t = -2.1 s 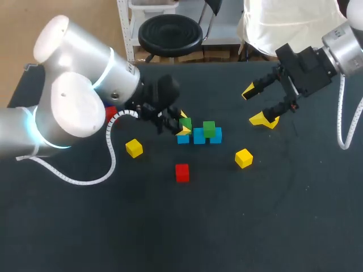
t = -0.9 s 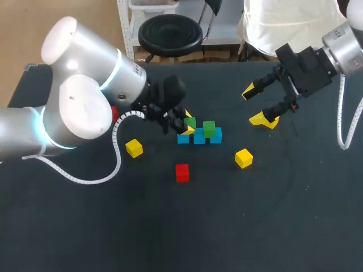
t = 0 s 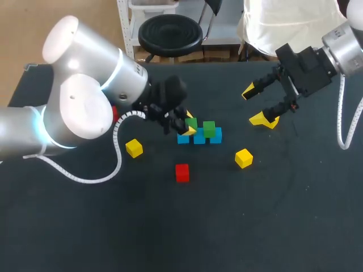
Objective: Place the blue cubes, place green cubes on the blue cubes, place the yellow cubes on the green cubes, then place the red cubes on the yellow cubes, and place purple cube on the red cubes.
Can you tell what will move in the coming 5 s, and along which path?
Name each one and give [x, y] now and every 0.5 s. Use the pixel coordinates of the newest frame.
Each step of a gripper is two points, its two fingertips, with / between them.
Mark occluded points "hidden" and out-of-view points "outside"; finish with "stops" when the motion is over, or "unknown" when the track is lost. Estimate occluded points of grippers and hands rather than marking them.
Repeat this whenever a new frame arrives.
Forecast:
robot's left gripper: [192, 122]/[193, 131] [191, 124]/[192, 133] [191, 120]/[193, 136] [190, 109]/[193, 135] [171, 98]/[173, 125] [157, 99]/[159, 126] stops
robot's right gripper: [251, 121]/[245, 98] [251, 121]/[245, 98] [251, 121]/[245, 98] [251, 121]/[245, 98] [251, 121]/[245, 98] [251, 121]/[245, 98] [251, 121]/[245, 98] [250, 124]/[244, 101] [237, 150]/[233, 125] [238, 146]/[234, 118] [230, 151]/[227, 128]

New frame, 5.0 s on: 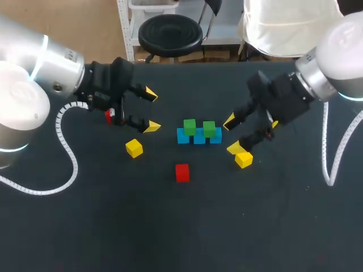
robot's right gripper: [230, 151]/[227, 128] [228, 157]/[228, 151] [224, 154]/[224, 154] [217, 151]/[217, 151] [215, 151]/[215, 151] [215, 150]/[215, 150] [215, 149]/[215, 149] [214, 147]/[214, 147] [214, 144]/[214, 144] stops

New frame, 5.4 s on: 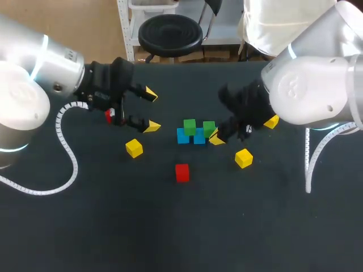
robot's right gripper: [213, 142]/[213, 141] [213, 139]/[213, 139] [213, 137]/[213, 137] [212, 136]/[212, 136] [213, 135]/[213, 135] [212, 133]/[212, 133] [212, 132]/[212, 132] [209, 134]/[209, 134] [206, 133]/[206, 133] [204, 130]/[204, 130] [218, 125]/[218, 117]

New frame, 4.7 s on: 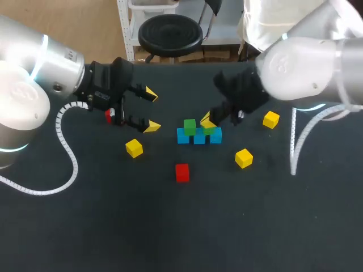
robot's right gripper: [204, 125]/[204, 125] [225, 131]/[223, 116] [227, 133]/[221, 109] [219, 134]/[212, 113] [215, 135]/[208, 115] [214, 136]/[207, 117] [215, 139]/[210, 119] [217, 140]/[215, 120] [211, 141]/[212, 121] [210, 137]/[210, 121] [212, 131]/[212, 124]

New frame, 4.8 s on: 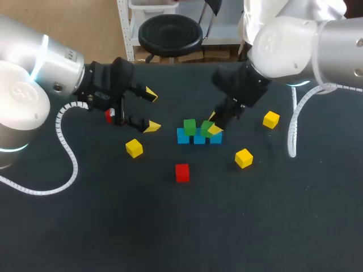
robot's right gripper: [212, 132]/[212, 124] [213, 131]/[213, 124] [216, 131]/[215, 124] [214, 130]/[213, 123] [213, 129]/[212, 122] [214, 129]/[213, 123] [214, 130]/[212, 123] [214, 131]/[211, 118] [214, 133]/[211, 116] [214, 127]/[213, 120] [213, 128]/[212, 121]

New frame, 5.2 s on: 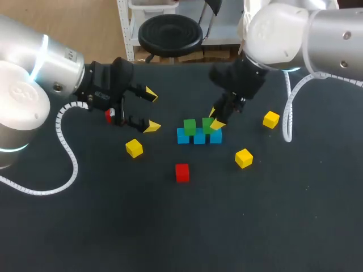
robot's right gripper: [213, 127]/[212, 121] [214, 129]/[212, 122] [214, 129]/[212, 122] [213, 130]/[211, 122] [216, 132]/[212, 112] [240, 127]/[232, 105] [242, 130]/[235, 107] [245, 139]/[236, 115] [261, 162]/[246, 137] [257, 171]/[241, 146] [252, 171]/[236, 147]

